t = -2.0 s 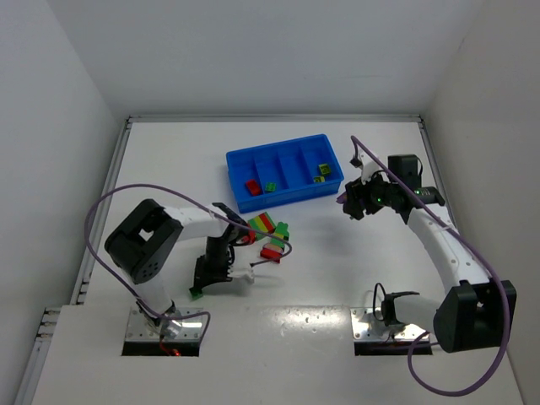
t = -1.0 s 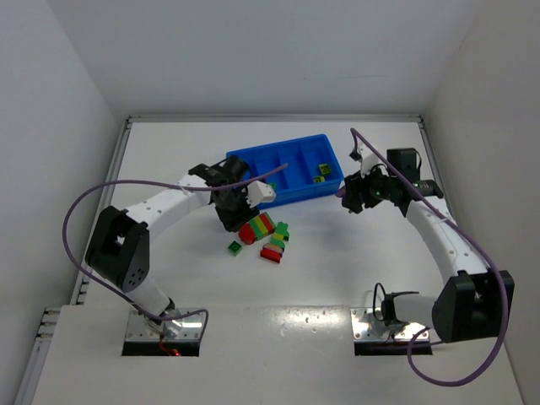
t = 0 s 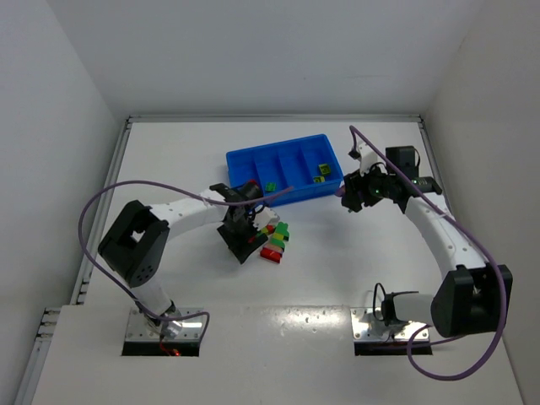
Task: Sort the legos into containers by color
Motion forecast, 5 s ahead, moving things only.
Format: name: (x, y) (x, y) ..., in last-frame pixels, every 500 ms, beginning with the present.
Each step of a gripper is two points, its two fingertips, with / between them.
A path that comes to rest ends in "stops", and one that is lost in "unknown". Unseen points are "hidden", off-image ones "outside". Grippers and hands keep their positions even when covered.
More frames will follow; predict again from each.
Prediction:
small green square brick: hidden (235, 248) (235, 248) hidden hidden hidden (266, 168) stops
purple scalloped brick: (340, 192) (341, 192) (339, 187) (334, 174) (329, 161) (324, 150) (313, 138) (293, 124) (294, 139) (287, 151) (283, 157)
green rectangular brick: hidden hidden hidden hidden hidden (331, 167) (319, 155) (299, 141) (302, 153) hidden hidden
purple rounded brick: hidden hidden hidden hidden hidden hidden hidden (296, 132) (299, 144) hidden hidden
robot's left gripper: (231, 246)/(243, 263) (230, 241)/(242, 254) (232, 244)/(238, 251) (268, 158)/(274, 166) (269, 167)/(274, 173) (263, 160)/(272, 170) (266, 152)/(278, 161) (269, 149)/(280, 149) (255, 134)/(265, 132) (279, 152)/(287, 150) (283, 159)/(287, 158)
robot's right gripper: (344, 202)/(359, 192) (344, 201)/(360, 191) (344, 202)/(359, 192) (333, 181)/(348, 174) (328, 162)/(343, 156) (327, 160)/(341, 155) (314, 149)/(326, 151) (290, 121)/(302, 129) (296, 153)/(309, 151) (290, 170)/(299, 154) (288, 170)/(297, 152)

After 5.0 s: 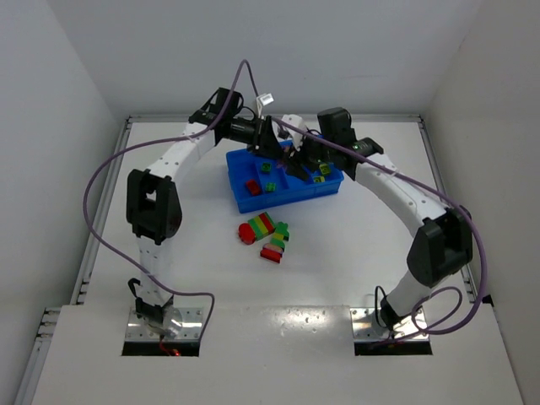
purple scalloped brick: (283, 159) (293, 122) (297, 132) hidden (293, 173) (298, 175) stops
green rectangular brick: hidden hidden hidden hidden (327, 167) (328, 150) (318, 133) (318, 131) (315, 129) (313, 131) (305, 140)
robot's left gripper: (283, 159)/(287, 158) (291, 124)/(296, 125) (287, 132)/(294, 137) (284, 158)/(291, 164) (285, 162)/(298, 172) (284, 162)/(297, 169) (293, 128)/(309, 132) (300, 128)/(317, 130) (303, 126)/(320, 127) (310, 127)/(317, 128) (303, 141)/(310, 142)
robot's right gripper: (288, 170)/(297, 152) (310, 177)/(320, 160) (321, 177)/(335, 163) (330, 165)/(347, 157) (324, 163)/(341, 158) (320, 137)/(334, 144) (315, 120)/(327, 134) (314, 118)/(324, 134) (309, 115)/(319, 131) (309, 116)/(319, 132) (308, 122)/(318, 138)

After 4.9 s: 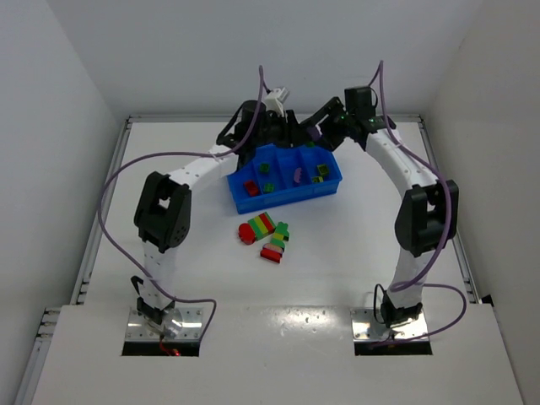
green rectangular brick: (307, 139) (286, 152) (270, 162) (269, 167) stops
purple rounded brick: (313, 133) (342, 121) (328, 131) hidden hidden hidden (293, 165) stops
robot's left gripper: (305, 137)/(312, 138) (284, 146)/(292, 149) (265, 160)/(274, 162) (254, 163)/(277, 168) (244, 137)/(265, 139) (229, 140)/(249, 143) (230, 158)/(248, 167) (241, 204)/(249, 228) (248, 214)/(259, 237) (242, 219)/(255, 240) (240, 226)/(253, 247)
robot's right gripper: (305, 124)/(316, 140) (338, 113)/(349, 128) (320, 130)/(334, 136) (312, 135)/(327, 137) (295, 148)/(309, 144) (285, 155)/(298, 150) (281, 152)/(300, 144) (313, 161)/(335, 150) (322, 165)/(344, 154) (327, 165)/(350, 155) (327, 165)/(350, 155)

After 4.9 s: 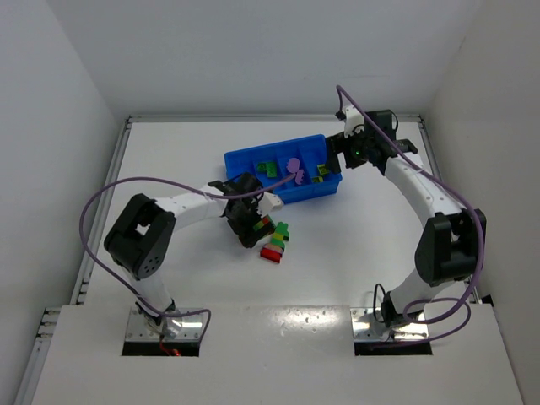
bright green brick: (256, 229) (256, 229) (257, 230) (258, 222) (261, 210) (272, 199) (275, 196) (279, 193) (284, 181) (293, 176) (301, 171)
small bright green brick: hidden hidden hidden (262, 222) (264, 215) (274, 204) (278, 200) (281, 196) (287, 186) (295, 181) (303, 177)
lime, red and green striped brick stack: (264, 223) (264, 224) (266, 225) (268, 217) (270, 204) (281, 194) (284, 191) (290, 186) (295, 176) (304, 172) (313, 167)
robot's left gripper: (240, 225)/(253, 246) (240, 227)/(252, 246) (244, 227)/(252, 242) (243, 222)/(251, 237) (247, 208)/(256, 225) (258, 196)/(268, 214) (261, 192)/(271, 209) (259, 195)/(269, 212) (254, 201)/(264, 218) (267, 177)/(278, 186) (240, 161)/(256, 170)
robot's right gripper: (327, 165)/(350, 155) (329, 165)/(351, 155) (329, 165)/(351, 155) (314, 171)/(332, 163) (297, 180)/(306, 183) (287, 183)/(293, 187) (284, 183)/(286, 185) (291, 179)/(292, 181) (299, 173)/(301, 174) (313, 165)/(316, 166) (317, 164)/(319, 165)

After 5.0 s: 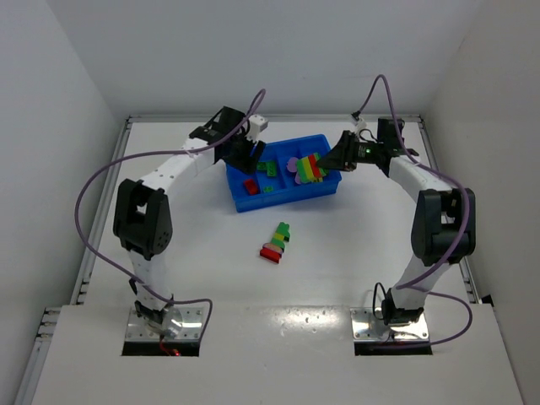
bright green brick: (301, 171) (298, 172) (290, 174) (282, 174) (278, 174) (275, 175) (268, 187) (265, 165) (268, 172) stops
small bright green brick: (304, 176) (301, 177) (292, 179) (285, 180) (281, 180) (279, 180) (288, 172) (290, 170) (292, 169) (291, 168) (288, 171)
lime, red and green striped brick stack: (313, 167) (310, 168) (302, 169) (295, 169) (290, 169) (287, 169) (297, 160) (299, 159) (301, 157) (300, 156) (296, 158)
robot's left gripper: (238, 161)/(255, 171) (232, 166)/(247, 178) (239, 159)/(255, 170) (270, 168)/(275, 170) (273, 172)/(275, 173) (274, 175)/(274, 175) (268, 191)/(269, 191) (263, 165)/(269, 167) (268, 168)/(277, 171) (282, 173)/(281, 173) (284, 172)/(282, 172)
robot's right gripper: (317, 164)/(319, 165) (317, 165)/(319, 166) (312, 167)/(315, 168) (296, 166)/(298, 167) (291, 166)/(292, 167) (290, 166)/(291, 167) (300, 157)/(301, 159) (303, 155)/(304, 157) (305, 154)/(306, 156) (304, 154)/(305, 155) (298, 156)/(300, 157)

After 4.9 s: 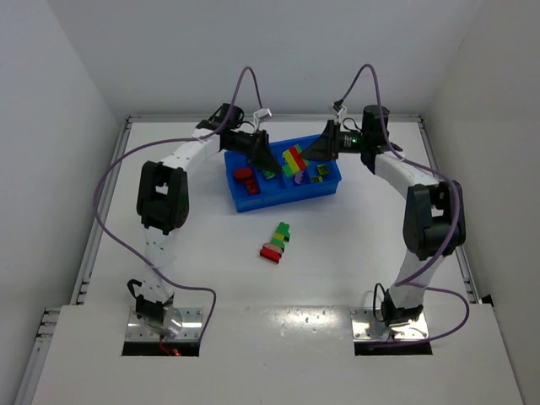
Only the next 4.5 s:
small bright green brick: (288, 170) (286, 172) (284, 175) (282, 183) (268, 171) (269, 179) (271, 185) stops
robot's left gripper: (283, 172)/(282, 172) (286, 172)/(285, 172) (287, 173)/(286, 173) (282, 184)/(282, 183) (267, 166)/(273, 168) (259, 166)/(272, 171) (289, 156)/(291, 155) (292, 154)/(288, 151) (293, 147)/(295, 147) (291, 155)/(293, 156)
robot's right gripper: (300, 155)/(301, 157) (297, 157)/(298, 158) (296, 156)/(297, 157) (303, 149)/(305, 151) (308, 147)/(309, 149) (308, 148)/(309, 149) (307, 149)/(308, 150) stops

